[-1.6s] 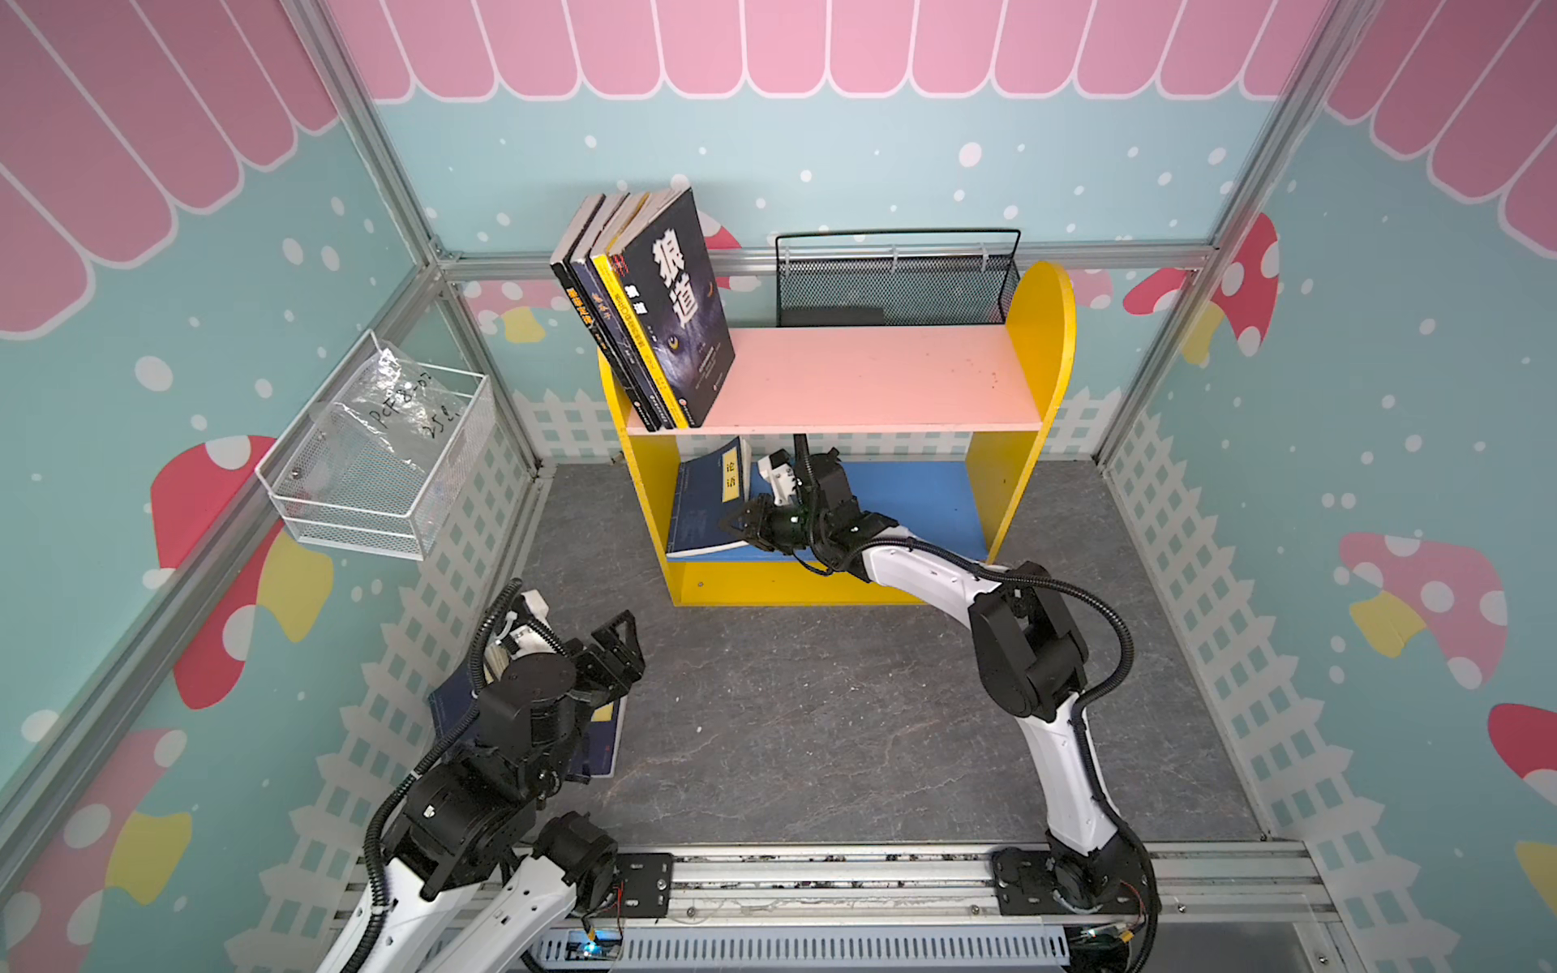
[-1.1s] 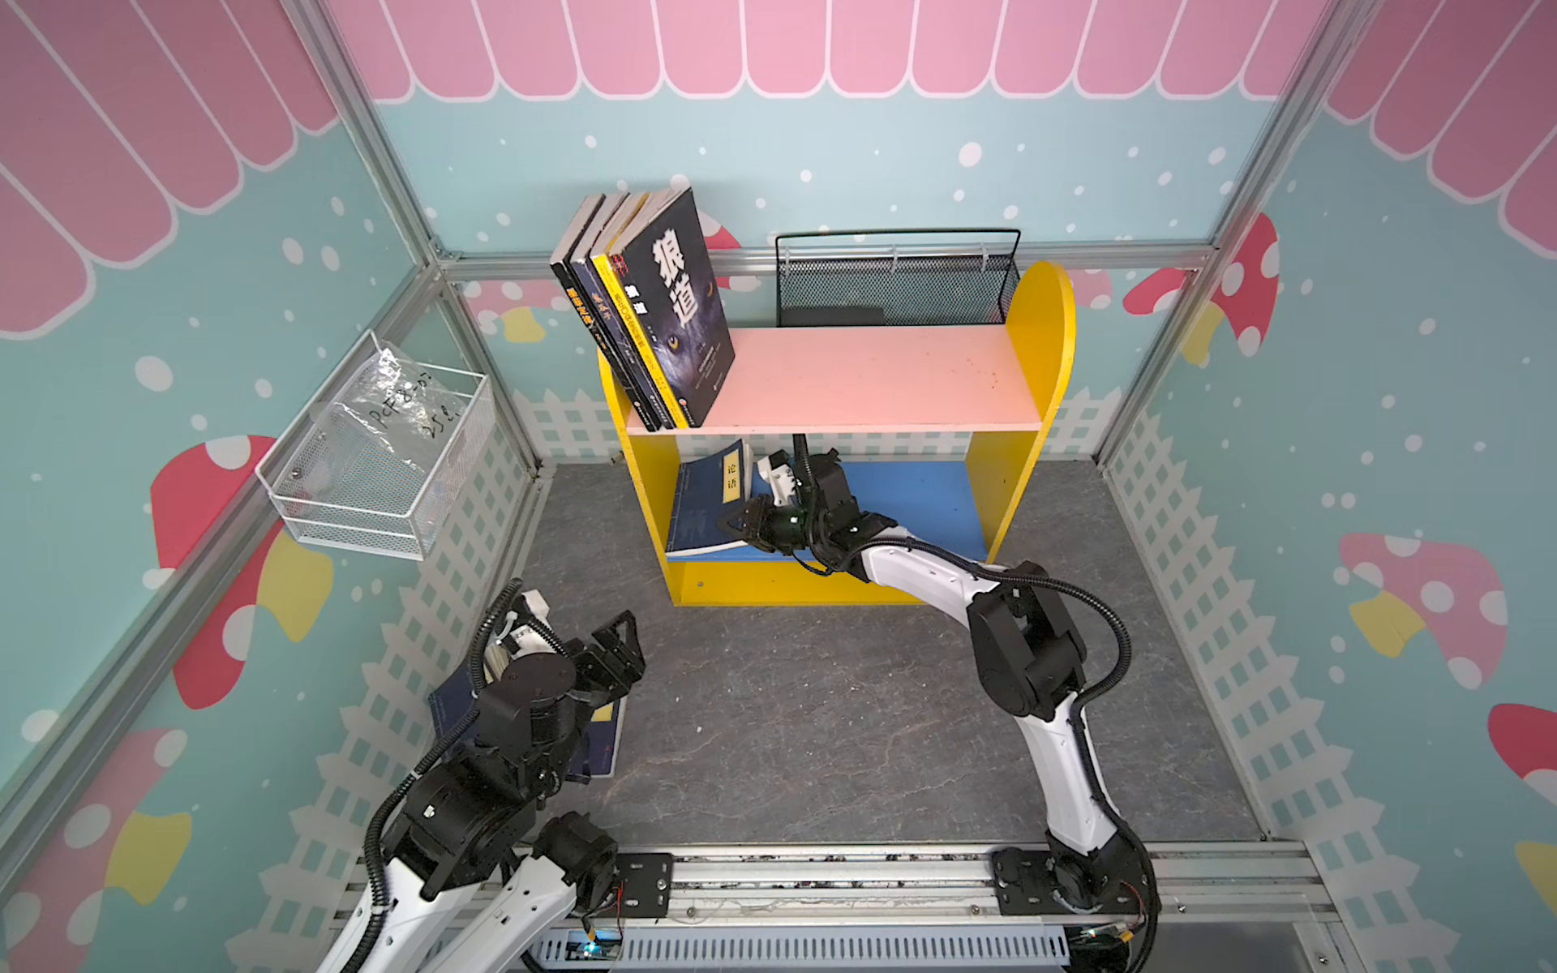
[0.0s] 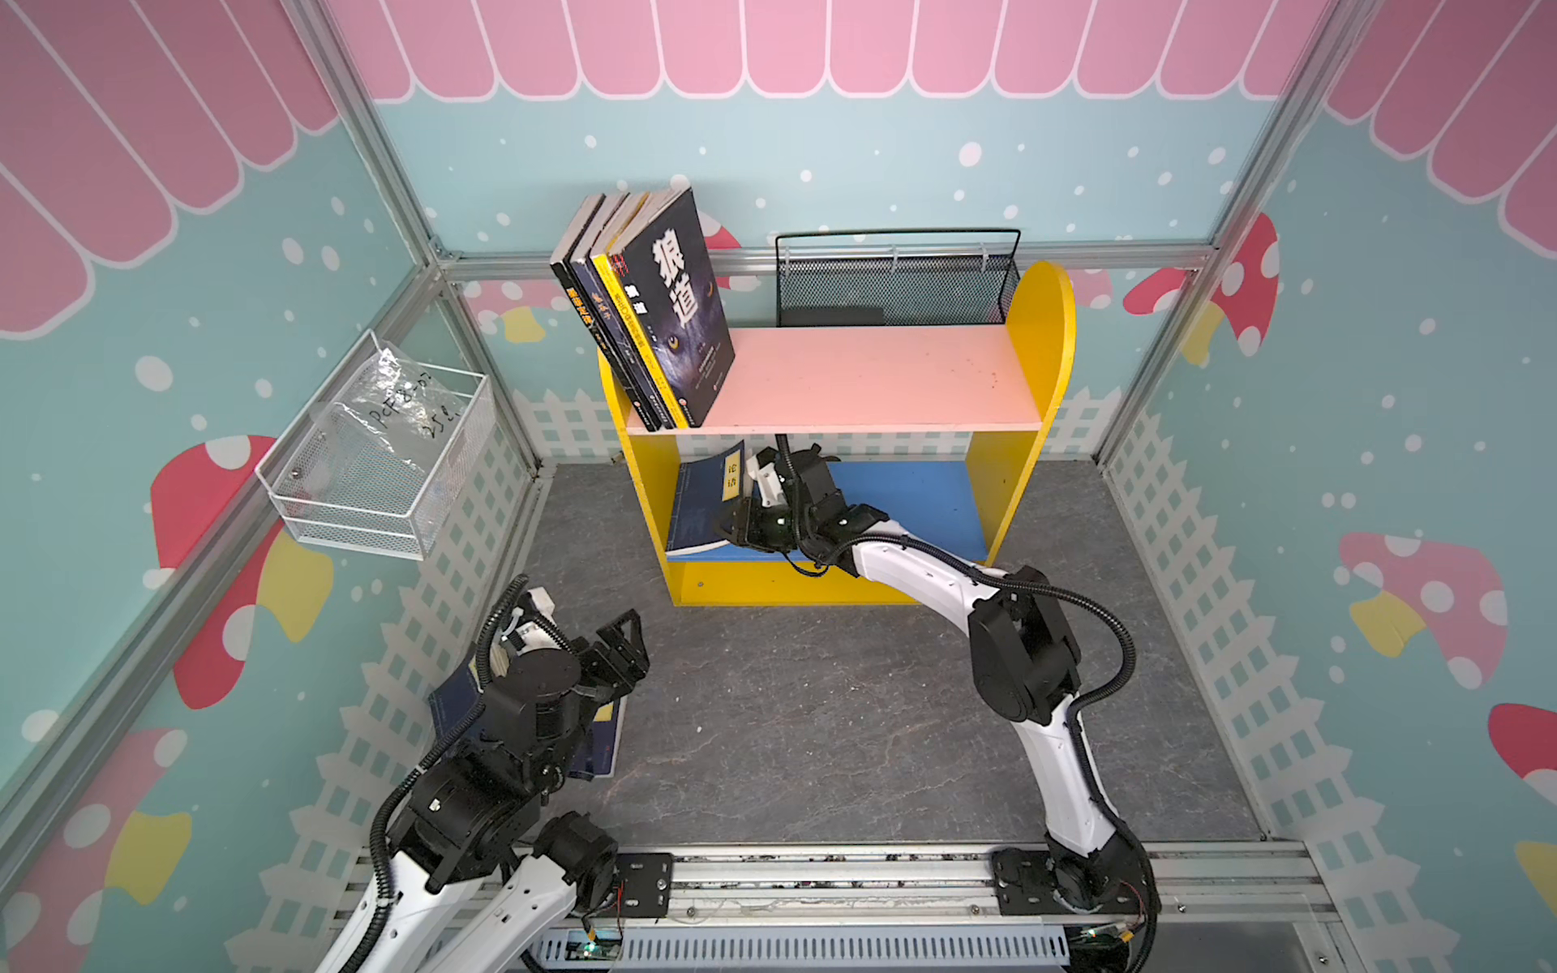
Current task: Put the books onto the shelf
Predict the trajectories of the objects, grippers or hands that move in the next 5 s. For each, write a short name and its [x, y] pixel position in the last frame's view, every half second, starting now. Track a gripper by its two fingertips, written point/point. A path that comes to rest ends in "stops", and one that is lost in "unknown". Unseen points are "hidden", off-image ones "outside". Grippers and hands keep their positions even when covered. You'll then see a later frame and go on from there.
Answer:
blue book with short yellow title label: [708, 499] [708, 499] [708, 499] [708, 501] [708, 501] [708, 501] [709, 502] [731, 510] [768, 531] [815, 557] [812, 575]
robot's left gripper: [587, 639]/[635, 615] [587, 639]/[635, 615] [588, 639]/[636, 615] [589, 639]/[636, 616] [589, 639]/[636, 616] [589, 639]/[637, 616] [590, 639]/[638, 616] [595, 639]/[642, 616] [670, 630]/[717, 621] [735, 616]/[776, 614] [772, 593]/[790, 598]
robot's right gripper: [711, 525]/[725, 529] [714, 527]/[724, 530] [712, 528]/[727, 532] [712, 529]/[728, 533] [711, 529]/[728, 533] [710, 529]/[728, 533] [710, 529]/[728, 533] [727, 533]/[733, 535] [790, 567]/[794, 568] [851, 605]/[852, 604] [846, 625]/[846, 624]

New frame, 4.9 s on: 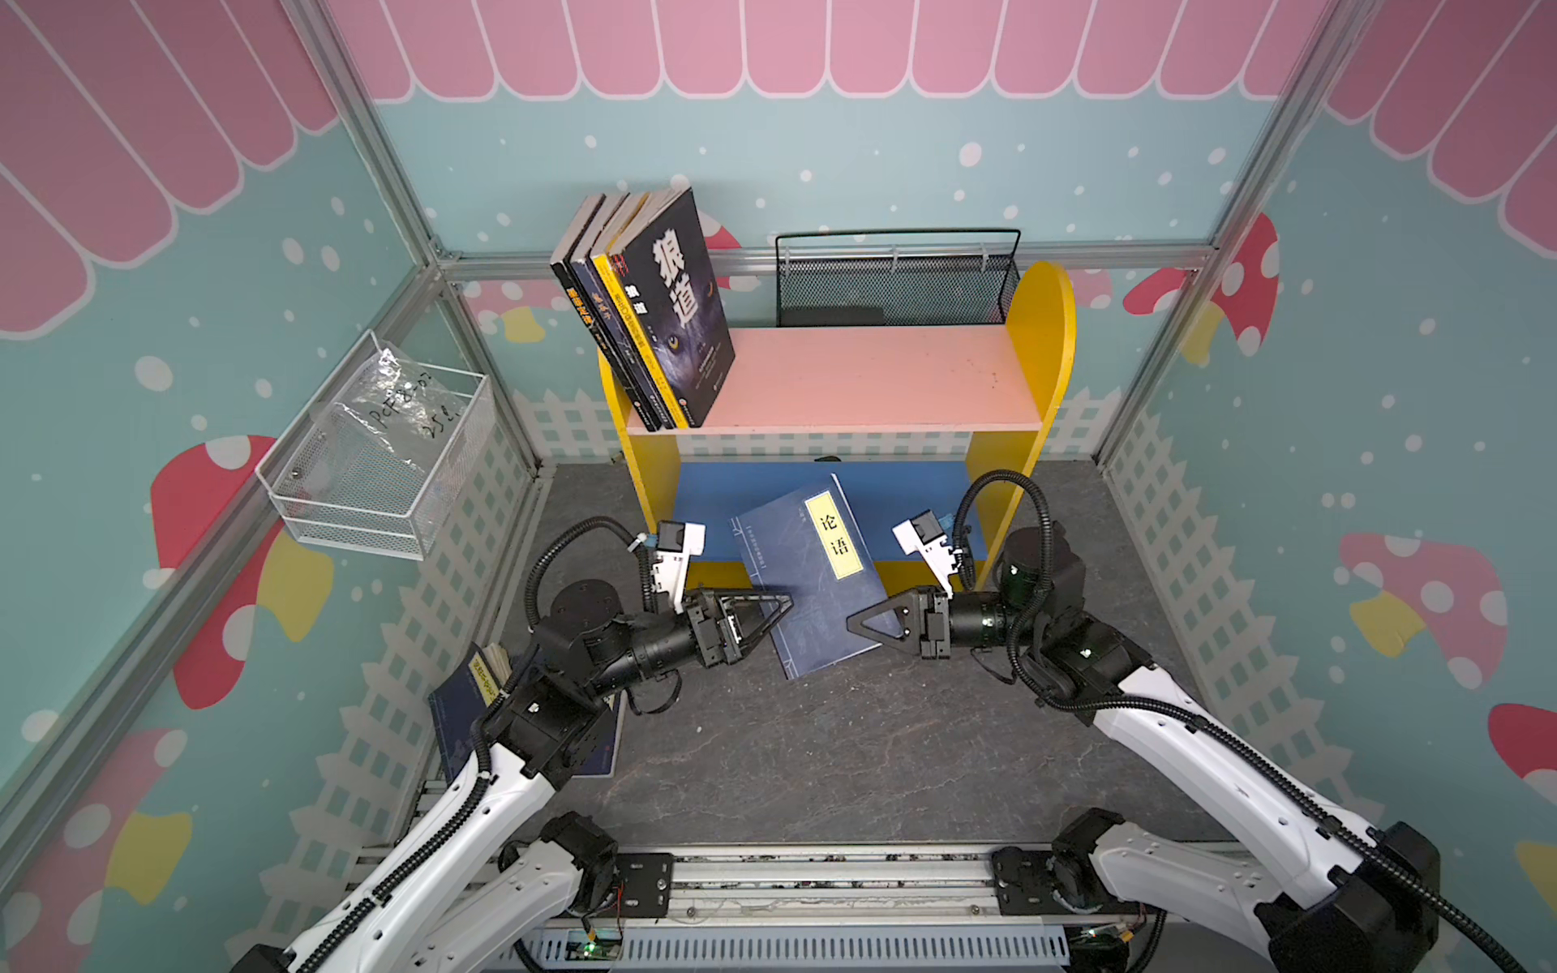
blue book with short yellow title label: [815, 574] [799, 581] [710, 555] [646, 529] [644, 523] [646, 525] [669, 521] [716, 503] [735, 502] stops
robot's left gripper: [767, 596]/[789, 602] [783, 578]/[789, 580] [712, 556]/[715, 556] [622, 543]/[623, 542] [625, 534]/[626, 532] [630, 537]/[630, 534] [592, 581]/[608, 546] [507, 645]/[536, 600] [538, 642]/[578, 599] stops
robot's right gripper: [847, 622]/[848, 621] [843, 627]/[843, 625] [841, 591]/[840, 582] [783, 561]/[777, 555] [736, 555]/[733, 557] [713, 552]/[710, 554] [738, 570]/[738, 571] [785, 544]/[786, 546] [774, 519]/[776, 521] stops

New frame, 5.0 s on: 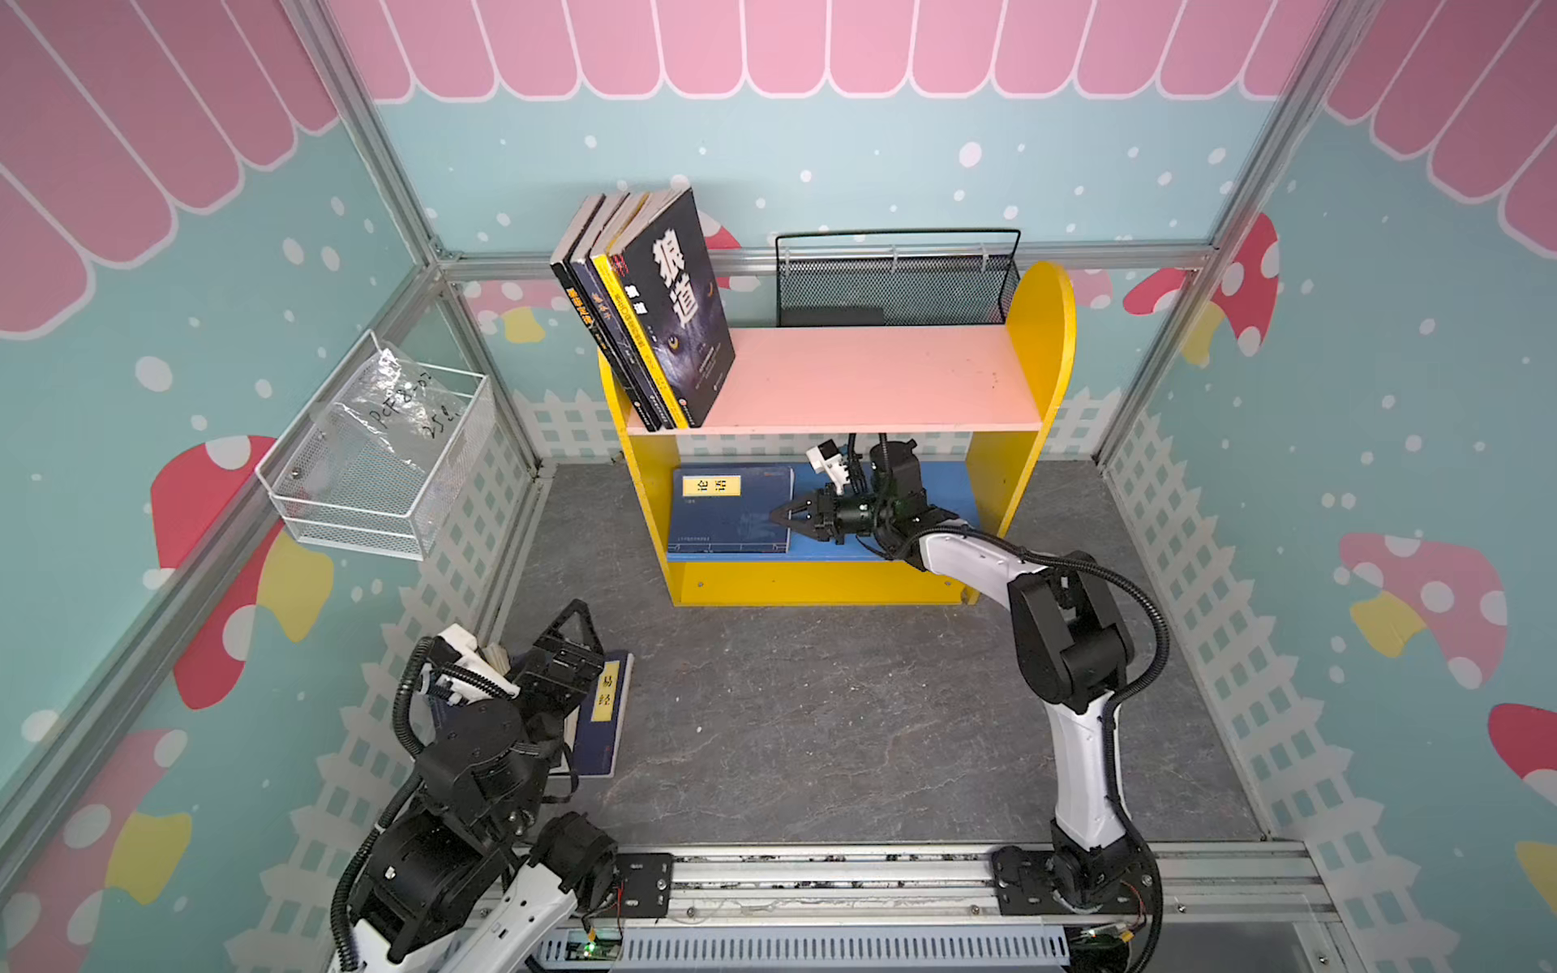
robot's left gripper: [541, 648]/[581, 604] [544, 649]/[584, 605] [546, 648]/[587, 605] [547, 649]/[589, 606] [551, 651]/[591, 607] [553, 653]/[594, 609] [553, 653]/[594, 609] [553, 653]/[594, 609] [563, 653]/[607, 608] [559, 671]/[612, 621] [476, 713]/[515, 648]
robot's right gripper: [772, 515]/[774, 517] [776, 514]/[778, 517] [772, 517]/[774, 520] [767, 514]/[770, 519] [767, 510]/[775, 518] [763, 513]/[774, 522] [757, 513]/[774, 521] [765, 510]/[788, 516] [800, 523]/[829, 528] [776, 610]/[805, 607] [750, 661]/[777, 658]

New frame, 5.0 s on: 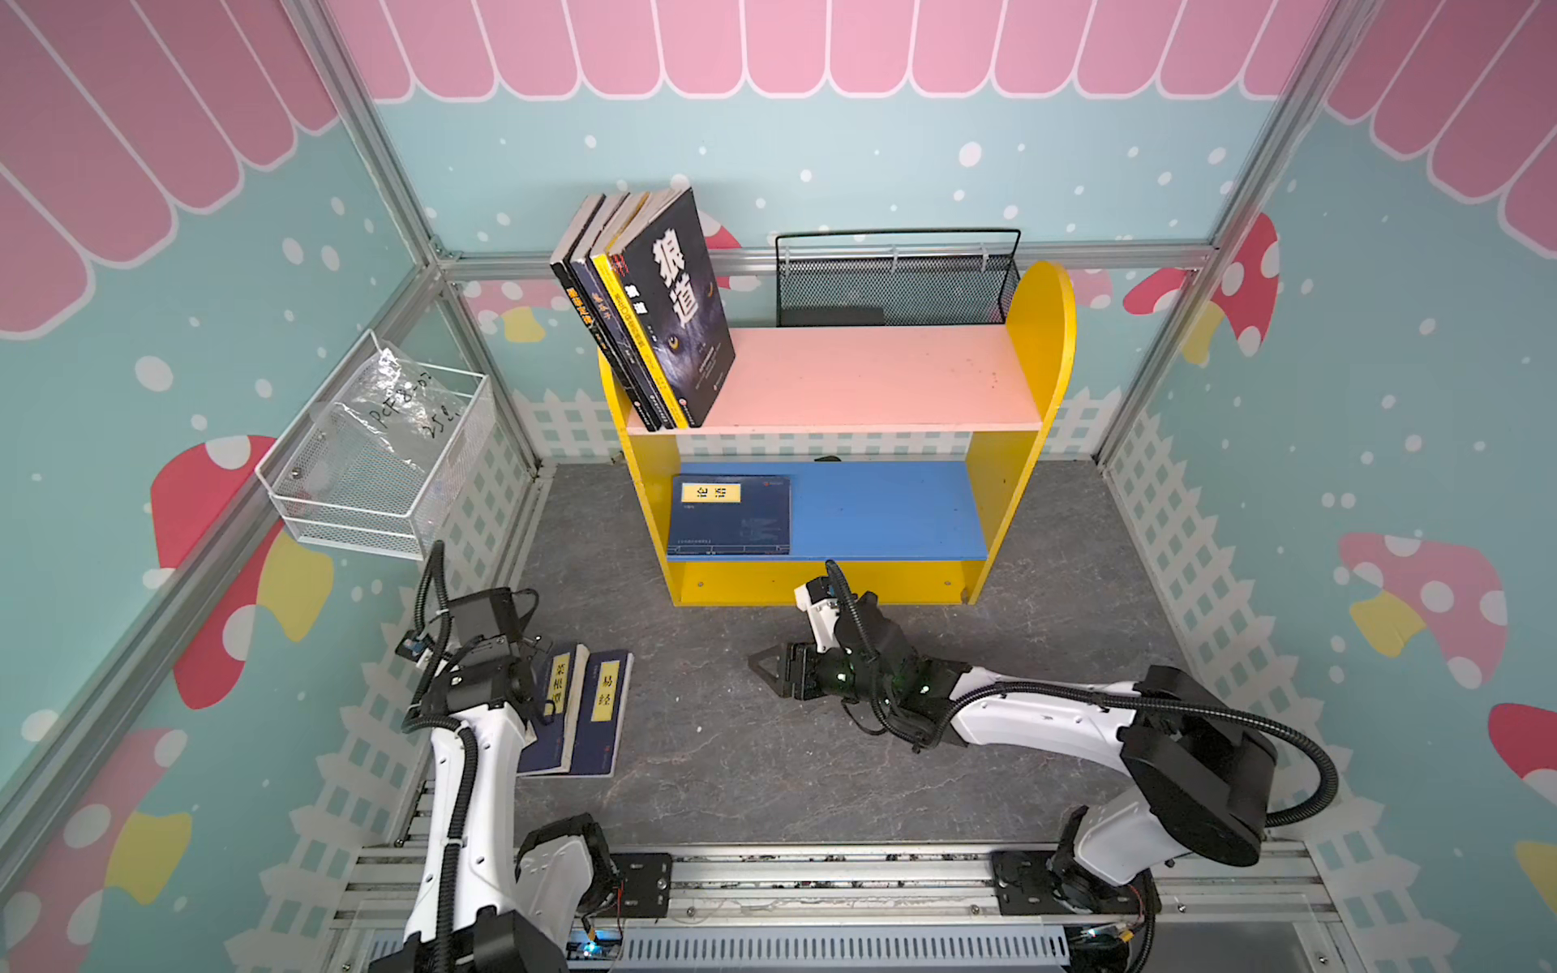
navy book with long yellow title label: [479, 708] [479, 708] [479, 708] [479, 708] [510, 708] [609, 697] [675, 691] [711, 691] [718, 689] stops
robot's left gripper: [476, 713]/[515, 648] [460, 726]/[488, 667] [494, 722]/[514, 694] [501, 712]/[505, 706] [526, 697]/[527, 697] [638, 675]/[639, 675] [716, 671]/[717, 671] [722, 661]/[758, 633] [661, 707]/[716, 680] [666, 735]/[720, 711] [697, 710]/[737, 680]
robot's right gripper: [750, 661]/[777, 658] [722, 676]/[748, 673] [719, 681]/[744, 677] [729, 679]/[754, 676] [731, 683]/[754, 680] [729, 684]/[754, 681] [757, 685]/[783, 684] [779, 666]/[816, 664] [780, 677]/[814, 676] [748, 685]/[779, 682] [751, 678]/[769, 676]

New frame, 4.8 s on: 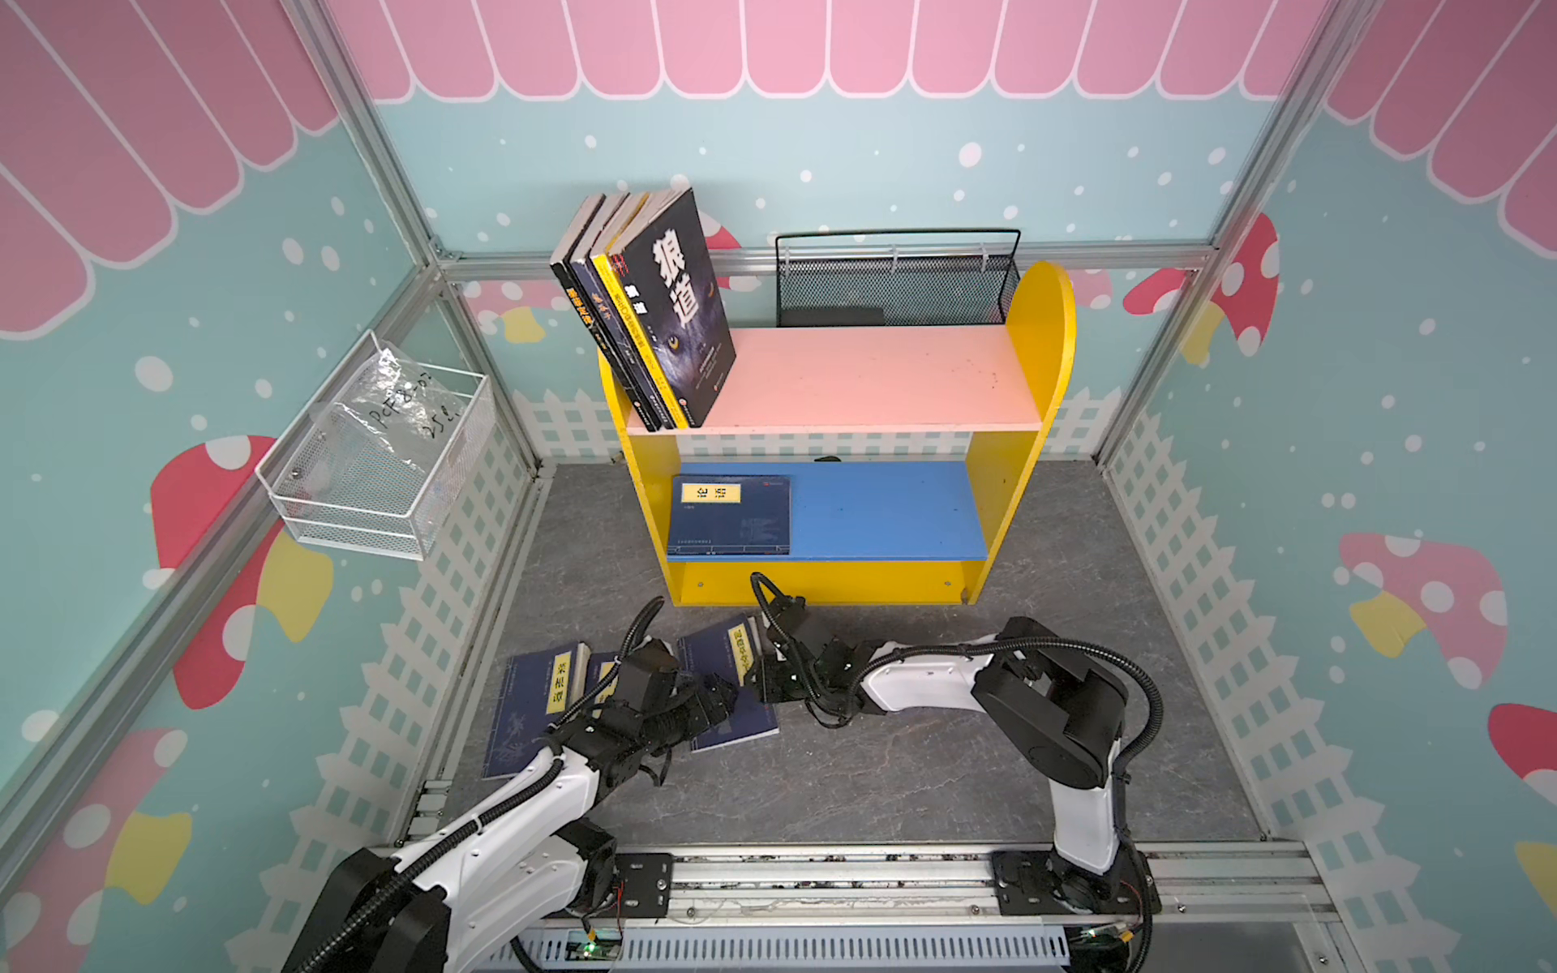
navy book with long yellow title label: [725, 684] [717, 687] [709, 690] [706, 691] [726, 677] [725, 680] [698, 652] [665, 595] [632, 538] [595, 478] [614, 467]
robot's left gripper: [689, 717]/[736, 690] [708, 676]/[735, 648] [660, 698]/[705, 663] [646, 715]/[696, 683] [689, 695]/[723, 659] [699, 697]/[726, 662] [702, 695]/[709, 688] [688, 628]/[690, 625] [623, 561]/[624, 560] [595, 510]/[596, 509] [613, 499]/[613, 499]
robot's right gripper: [746, 682]/[767, 680] [743, 683]/[759, 681] [738, 692]/[754, 690] [737, 682]/[754, 680] [742, 665]/[754, 663] [736, 666]/[748, 664] [730, 670]/[748, 667] [751, 614]/[793, 609] [777, 576]/[801, 566] [714, 573]/[713, 551] [673, 531]/[672, 517]

